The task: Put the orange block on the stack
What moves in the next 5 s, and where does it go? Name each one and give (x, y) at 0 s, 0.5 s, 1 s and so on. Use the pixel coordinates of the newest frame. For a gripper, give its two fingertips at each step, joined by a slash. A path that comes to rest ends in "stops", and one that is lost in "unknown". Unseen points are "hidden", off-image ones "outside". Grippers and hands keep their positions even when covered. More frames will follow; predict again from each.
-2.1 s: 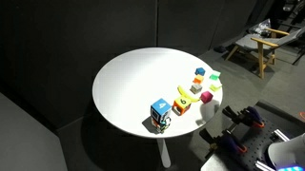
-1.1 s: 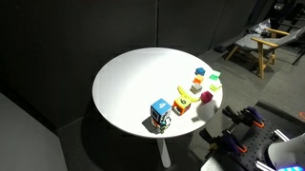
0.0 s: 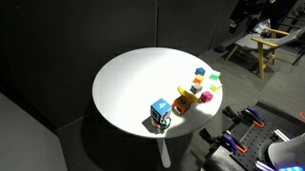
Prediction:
gripper: (249, 32)/(232, 35) (238, 38)/(222, 43) (226, 43)/(212, 49) (223, 43)/(211, 50) (223, 43)/(211, 50) (223, 44)/(211, 50) (219, 51)/(208, 59) (211, 59)/(199, 67) (204, 69)/(192, 77) (199, 77)/(188, 86) (198, 79)/(187, 87)

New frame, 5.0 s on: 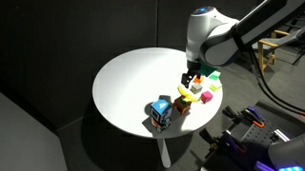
gripper: (198, 79)/(187, 87) (198, 81)/(187, 89) (191, 86)/(181, 94) (189, 91)/(180, 99) (189, 96)/(180, 104) (190, 96)/(181, 104) (191, 96)/(182, 104) (192, 98)/(183, 107) (190, 100)/(183, 106) (187, 101)/(184, 103) (186, 98)/(185, 98)

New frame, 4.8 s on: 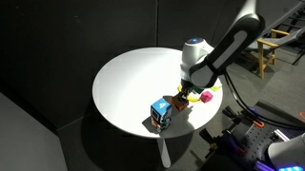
orange block with number 6: (180, 102) (179, 99) (176, 94) (172, 88) (166, 87) (164, 91) (164, 95) (163, 98) (163, 101) (166, 100) (165, 100)
gripper: (186, 100)/(186, 100) (184, 96)/(184, 96) (181, 91)/(181, 91) (178, 85)/(177, 85) (172, 83)/(172, 84) (172, 86)/(172, 86) (172, 91)/(172, 91) (171, 93)/(171, 93) (172, 96)/(172, 96) (175, 95)/(171, 99) (180, 90)/(171, 100)

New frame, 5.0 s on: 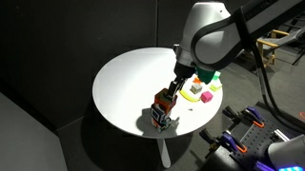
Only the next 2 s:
gripper: (180, 90)/(171, 100) (184, 88)/(174, 99) (190, 84)/(177, 92) (201, 75)/(186, 82) (211, 70)/(196, 79)

